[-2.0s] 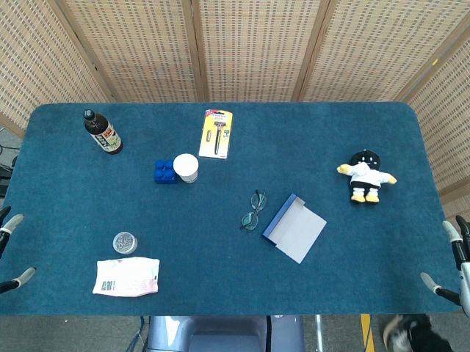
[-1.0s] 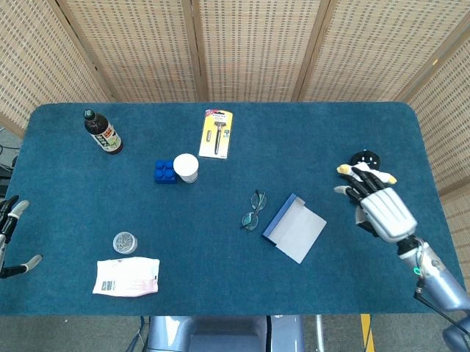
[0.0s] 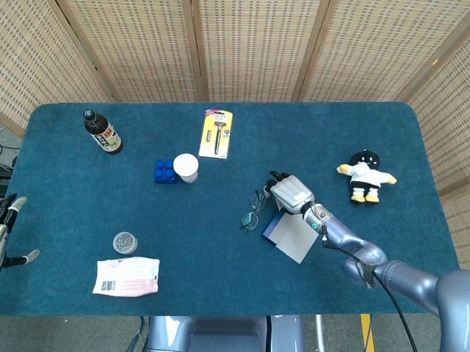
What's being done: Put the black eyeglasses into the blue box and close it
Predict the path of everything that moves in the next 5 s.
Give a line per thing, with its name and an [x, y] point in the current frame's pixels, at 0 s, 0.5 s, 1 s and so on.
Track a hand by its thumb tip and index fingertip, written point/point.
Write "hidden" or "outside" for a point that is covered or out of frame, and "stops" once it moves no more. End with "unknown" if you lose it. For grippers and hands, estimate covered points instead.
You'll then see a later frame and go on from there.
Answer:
blue glasses box: [295, 228] [298, 232] [303, 237] [304, 240] stops
left robot hand: [39, 251]/[26, 198] [43, 252]/[32, 200] [48, 253]/[38, 201] [49, 254]/[40, 202] [49, 254]/[40, 202] [49, 254]/[40, 202] [48, 254]/[38, 202] stops
right robot hand: [279, 208]/[266, 195] [304, 212]/[291, 198] [326, 218]/[314, 203] [332, 221]/[319, 202] [302, 210]/[288, 182] [275, 205]/[255, 180] [258, 208]/[244, 188] [255, 209]/[241, 193] [253, 211]/[239, 198] [252, 211]/[240, 201] [252, 211]/[242, 202]

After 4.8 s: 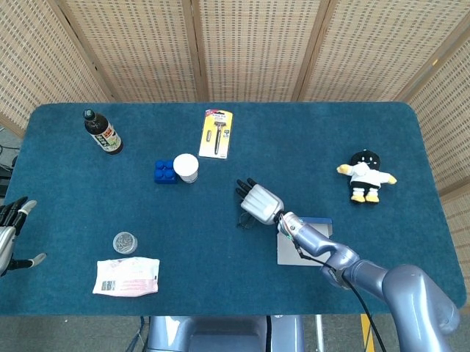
black eyeglasses: [252, 210] [251, 208] [250, 208] [285, 208] [291, 232] [294, 240] [300, 239] [304, 236] stops
left robot hand: [46, 254]/[36, 202] [46, 254]/[36, 202] [48, 256]/[39, 203] [51, 261]/[44, 207] [50, 262]/[42, 208] [49, 263]/[41, 208] [49, 263]/[42, 209] stops
right robot hand: [252, 211]/[242, 202] [251, 210]/[242, 202] [252, 212]/[242, 200] [289, 216]/[279, 198] [296, 237]/[285, 221] [298, 244]/[288, 229] [304, 243]/[295, 226] [309, 241]/[300, 224] [309, 241]/[298, 223] [308, 242]/[294, 221] [310, 248]/[295, 215]

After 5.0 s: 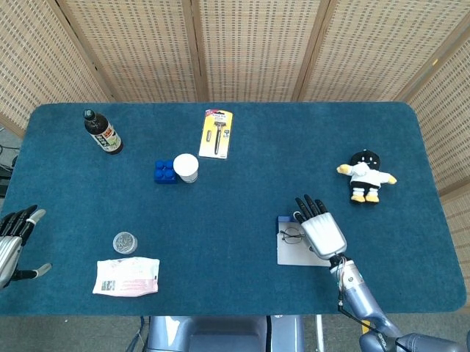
black eyeglasses: [303, 235] [303, 235] [303, 235] [303, 235] [303, 233] [302, 228] [300, 223] [300, 222] [302, 227] [302, 229] [304, 237]
blue glasses box: [304, 241] [304, 241] [304, 241] [304, 240] [304, 240] [303, 235] [302, 225] [302, 223] [303, 226] [303, 230] [305, 239]
right robot hand: [311, 249]/[295, 215] [312, 269]/[301, 241] [310, 270]/[299, 245] [307, 267]/[297, 245] [306, 266]/[297, 245] [306, 260]/[297, 240] [306, 246]/[300, 228] [307, 243]/[301, 226] [306, 242]/[301, 229] [309, 243]/[304, 231] [316, 252]/[310, 241]

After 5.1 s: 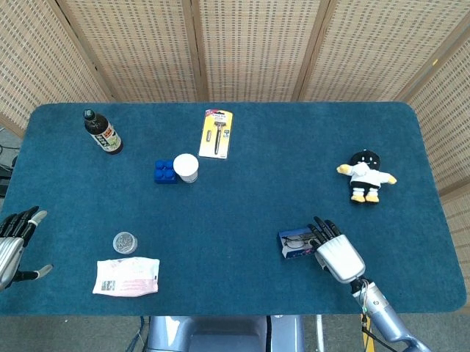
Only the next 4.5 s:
left robot hand: [52, 266]/[46, 212] [53, 266]/[48, 213] [53, 265]/[47, 212] [53, 266]/[48, 213] [52, 266]/[47, 212] [54, 266]/[48, 213] [53, 266]/[48, 212] [53, 266]/[48, 212] [52, 266]/[47, 212] [46, 265]/[37, 210]
right robot hand: [316, 253]/[311, 242] [316, 251]/[308, 239] [314, 248]/[305, 236] [310, 243]/[301, 227] [307, 240]/[295, 219] [319, 265]/[292, 226] [315, 259]/[295, 231] [314, 258]/[296, 231] [320, 262]/[295, 221] [337, 260]/[319, 213]

